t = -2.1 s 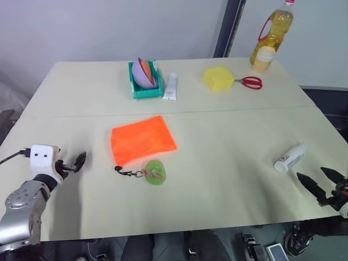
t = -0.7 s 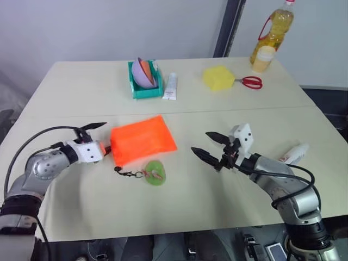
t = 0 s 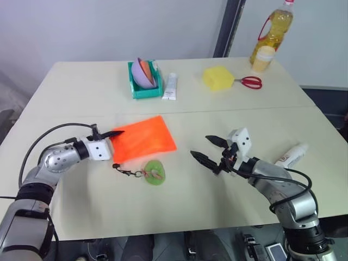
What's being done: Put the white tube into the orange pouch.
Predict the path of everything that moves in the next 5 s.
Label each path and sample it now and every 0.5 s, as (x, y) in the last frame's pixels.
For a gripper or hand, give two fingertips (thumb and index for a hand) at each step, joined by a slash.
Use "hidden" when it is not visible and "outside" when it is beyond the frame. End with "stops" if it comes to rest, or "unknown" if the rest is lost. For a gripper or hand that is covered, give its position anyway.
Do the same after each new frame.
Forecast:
orange drawstring pouch: (143, 139) (146, 137) (152, 132) (150, 127) (146, 125) (146, 121) (151, 99) (144, 96) (135, 122) (132, 125) (133, 126)
white tube: (291, 158) (291, 158) (291, 158) (291, 157) (278, 152) (221, 134) (194, 131) (182, 131) (177, 137) (164, 146) (156, 149)
green keychain charm: (155, 172) (155, 172) (156, 167) (157, 162) (152, 158) (152, 154) (155, 136) (151, 112) hidden (147, 127) (149, 128)
left gripper: (125, 131)/(123, 139) (134, 127)/(132, 130) (142, 111)/(142, 116) (138, 106)/(139, 111) (136, 111)/(137, 114) (137, 111)/(139, 114) (142, 82)/(143, 85) (134, 81)/(135, 84) (132, 118)/(132, 121) (130, 129)/(130, 131) (135, 133)/(134, 135)
right gripper: (190, 151)/(205, 136) (210, 143)/(227, 133) (273, 137)/(290, 140) (280, 152)/(297, 146) (269, 153)/(281, 146) (217, 142)/(226, 136) (191, 141)/(202, 134) (181, 142)/(192, 134) (176, 148)/(186, 139) (165, 156)/(174, 146) (158, 159)/(167, 149)

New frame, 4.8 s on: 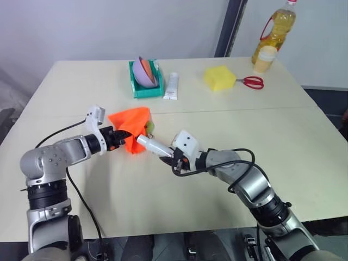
orange drawstring pouch: (132, 126) (134, 126) (138, 125) (143, 128) (146, 130) (150, 132) (153, 133) (154, 134) (152, 135) (150, 135) (145, 136)
white tube: (157, 147) (154, 152) (153, 144) (152, 141) (161, 137) (161, 138) (161, 142) (163, 146) (159, 147) (156, 147) (152, 146)
green keychain charm: (148, 127) (150, 129) hidden hidden (157, 139) hidden hidden hidden (169, 138) stops
left gripper: (132, 134)/(131, 135) (140, 133)/(139, 134) (149, 132)/(148, 134) (155, 136)/(154, 138) (156, 141)/(155, 144) (162, 142)/(161, 145) (165, 142)/(165, 144) (165, 143)/(163, 145) (162, 146)/(161, 147) (158, 146)/(157, 148) (154, 147)/(153, 149)
right gripper: (159, 158)/(167, 148) (158, 162)/(165, 152) (153, 154)/(162, 144) (150, 150)/(159, 140) (157, 144)/(167, 135) (159, 145)/(168, 135) (158, 150)/(168, 132) (172, 159)/(177, 149) (171, 156)/(174, 153) (170, 154)/(172, 151) (171, 159)/(173, 156)
human hand: outside outside (339, 116)/(340, 121) (338, 118)/(340, 123) (336, 115)/(338, 121) (335, 115)/(337, 121) (335, 117)/(338, 123) (332, 118)/(335, 123) (331, 118)/(334, 123) stops

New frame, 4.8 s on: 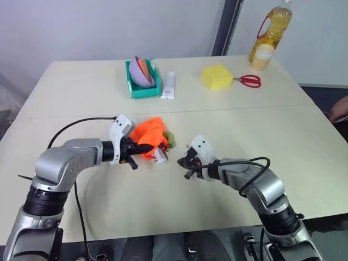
orange drawstring pouch: (147, 135) (143, 136) (133, 144) (123, 152) (123, 148) (133, 145) (141, 142) (141, 141) (145, 127) (147, 126) (152, 138)
white tube: (154, 147) (149, 143) (141, 144) (132, 147) (128, 146) hidden hidden hidden (149, 126) (150, 128) (155, 141)
green keychain charm: (168, 139) (165, 138) (164, 137) hidden (156, 148) (158, 149) (161, 148) (168, 142) (186, 129) (185, 136) (196, 139)
left gripper: (154, 146)/(153, 148) (153, 148)/(152, 150) (152, 150)/(151, 152) (145, 144)/(144, 146) (134, 130)/(133, 132) (145, 127)/(144, 129) (155, 125)/(153, 127) (155, 123)/(153, 126) (153, 108)/(152, 110) (143, 113)/(145, 119) (147, 133)/(153, 147)
right gripper: (177, 162)/(179, 159) (163, 154)/(165, 152) (152, 147)/(154, 144) (152, 146)/(154, 143) (159, 148)/(162, 145) (158, 152)/(164, 144) (157, 154)/(165, 144) (168, 147)/(171, 144) (192, 136)/(195, 134) (191, 143)/(193, 140) (202, 145)/(205, 142)

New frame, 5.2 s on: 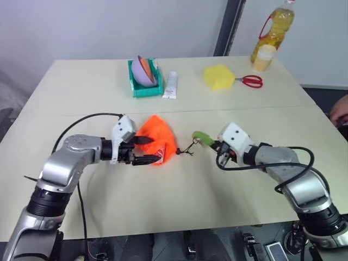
orange drawstring pouch: (156, 140) (160, 139) (165, 139) (167, 140) (168, 140) (169, 141) (169, 141) (170, 141) (170, 141) (166, 141) (161, 143)
white tube: (158, 144) (162, 144) (166, 145) (168, 144) (169, 143) (169, 143) (169, 144) (170, 144) (170, 144) (167, 143) (160, 145)
green keychain charm: (203, 138) (219, 135) (236, 133) (230, 131) (226, 129) (226, 129) (226, 129) (225, 129) (224, 130) (224, 130) (221, 131)
left gripper: (154, 140)/(162, 158) (175, 135)/(180, 155) (196, 129)/(198, 153) (199, 131)/(200, 149) (198, 136)/(199, 150) (198, 138)/(199, 151) (197, 140)/(199, 153) (199, 140)/(202, 152) (200, 143)/(201, 148) (193, 145)/(193, 147) (172, 136)/(173, 154)
right gripper: (209, 144)/(212, 141) (226, 142)/(229, 139) (244, 139)/(246, 136) (238, 138)/(240, 135) (233, 136)/(235, 133) (234, 136)/(236, 133) (234, 136)/(236, 133) (233, 136)/(235, 134) (232, 137)/(234, 134) (232, 137)/(234, 134) (229, 137)/(231, 134)

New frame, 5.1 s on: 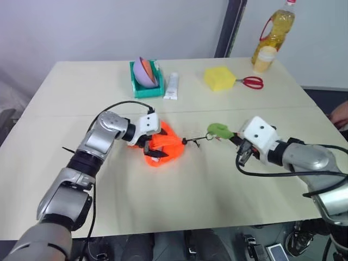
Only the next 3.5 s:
orange drawstring pouch: (160, 144) (164, 144) (165, 144) (166, 145) (167, 145) (165, 144) (154, 141) (150, 141)
green keychain charm: (220, 131) (214, 130) (214, 130) (216, 130) (217, 129) (222, 131) (233, 132) (234, 133)
left gripper: (167, 134)/(169, 156) (187, 127)/(189, 149) (199, 131)/(201, 151) (198, 137)/(199, 150) (197, 141)/(198, 151) (195, 145)/(196, 149) (176, 146)/(177, 150) (157, 153)/(157, 158)
right gripper: (228, 138)/(231, 134) (222, 137)/(224, 134) (222, 136)/(225, 133) (224, 136)/(226, 133) (225, 136)/(227, 133) (229, 138)/(231, 135) (242, 139)/(244, 136) (243, 139)/(245, 136)

